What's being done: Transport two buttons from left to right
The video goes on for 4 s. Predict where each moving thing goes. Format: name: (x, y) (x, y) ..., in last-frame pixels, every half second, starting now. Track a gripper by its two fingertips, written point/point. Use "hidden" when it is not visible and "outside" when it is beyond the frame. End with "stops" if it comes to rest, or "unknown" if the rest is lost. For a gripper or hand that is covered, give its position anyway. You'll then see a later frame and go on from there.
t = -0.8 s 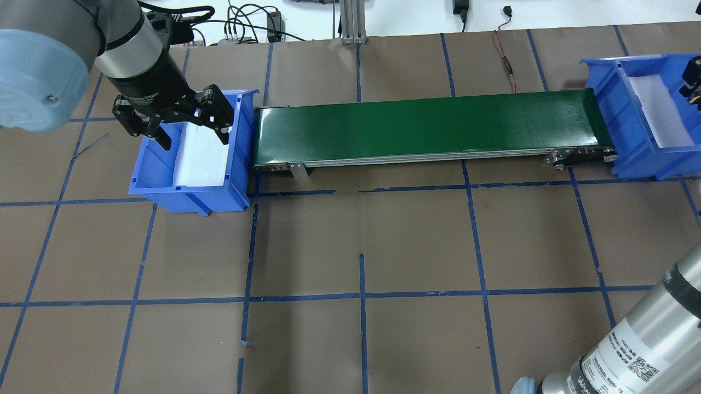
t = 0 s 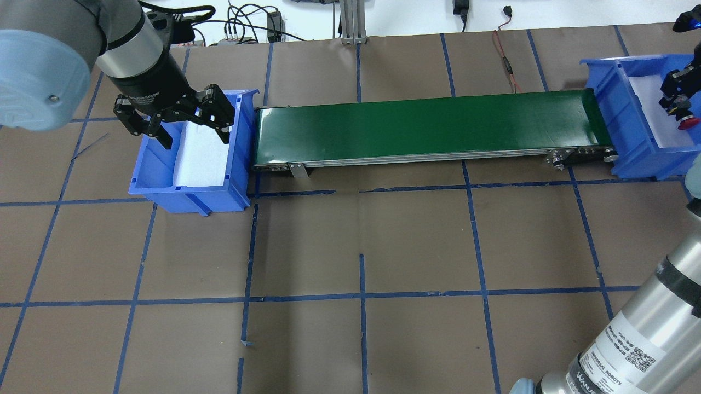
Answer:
red push button with black body: (683, 115) (664, 119) (656, 120) stops
robot's right gripper: (667, 103)/(682, 99) (648, 109)/(663, 106) (644, 105)/(668, 100) (644, 81)/(680, 72) (598, 67)/(640, 59) (534, 83)/(586, 76) (486, 108)/(543, 104) (468, 110)/(525, 107) (462, 112)/(519, 109)

